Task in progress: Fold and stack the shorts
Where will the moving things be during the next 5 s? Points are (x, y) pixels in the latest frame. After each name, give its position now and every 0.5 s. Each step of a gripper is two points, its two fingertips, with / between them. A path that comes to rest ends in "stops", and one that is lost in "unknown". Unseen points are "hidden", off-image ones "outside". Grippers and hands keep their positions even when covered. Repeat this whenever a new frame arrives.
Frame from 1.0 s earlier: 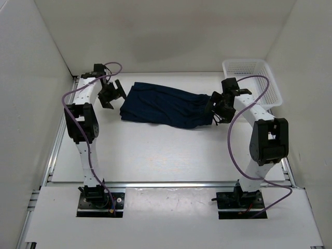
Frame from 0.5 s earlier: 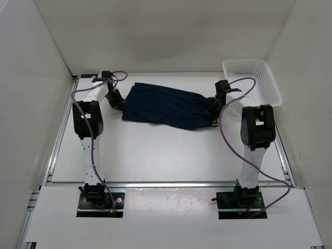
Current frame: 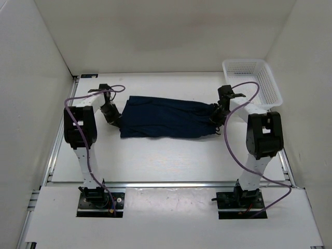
navy blue shorts: (166, 118) (161, 136) (161, 136) (161, 136) (162, 136) (162, 136) (163, 136) (151, 131) (160, 133) (165, 135) (165, 134)
robot's left gripper: (121, 127)/(121, 127) (107, 143)/(119, 135) (104, 136)/(117, 128) (105, 139)/(119, 132) (107, 139)/(122, 133) (118, 145)/(130, 140) (122, 138)/(123, 138) (110, 106)/(111, 106) (171, 116)/(175, 116) (155, 123)/(161, 123) (146, 137)/(159, 134)
robot's right gripper: (209, 126)/(211, 127) (211, 135)/(227, 140) (214, 128)/(214, 128) (214, 135)/(214, 135) (210, 124)/(223, 128) (217, 117)/(233, 122) (220, 118)/(236, 123) (221, 124)/(237, 128) (222, 125)/(238, 130) (220, 128)/(236, 132) (186, 131)/(199, 132)

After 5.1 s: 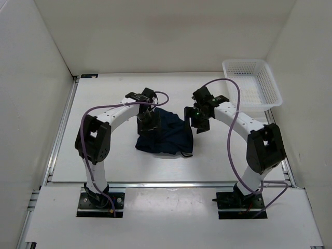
navy blue shorts: (165, 133) (165, 133) (167, 136) (167, 139) (166, 140) (168, 140) (169, 140) (170, 138) (170, 137) (167, 133) (165, 130)
robot's left gripper: (149, 138)/(160, 135) (156, 138)/(156, 138) (160, 148)/(160, 148) (149, 156)/(162, 156) (144, 146)/(154, 145) (144, 156)/(144, 156) (142, 147)/(151, 145) (141, 147)/(150, 145) (148, 144)/(151, 143) (145, 139)/(149, 138) (117, 106)/(134, 102)
robot's right gripper: (184, 131)/(196, 132) (182, 130)/(186, 130) (182, 135)/(182, 135) (193, 155)/(193, 155) (187, 155)/(201, 153) (181, 143)/(183, 142) (171, 133)/(176, 133) (191, 111)/(196, 112) (184, 130)/(191, 131) (178, 129)/(183, 129) (222, 101)/(241, 107)

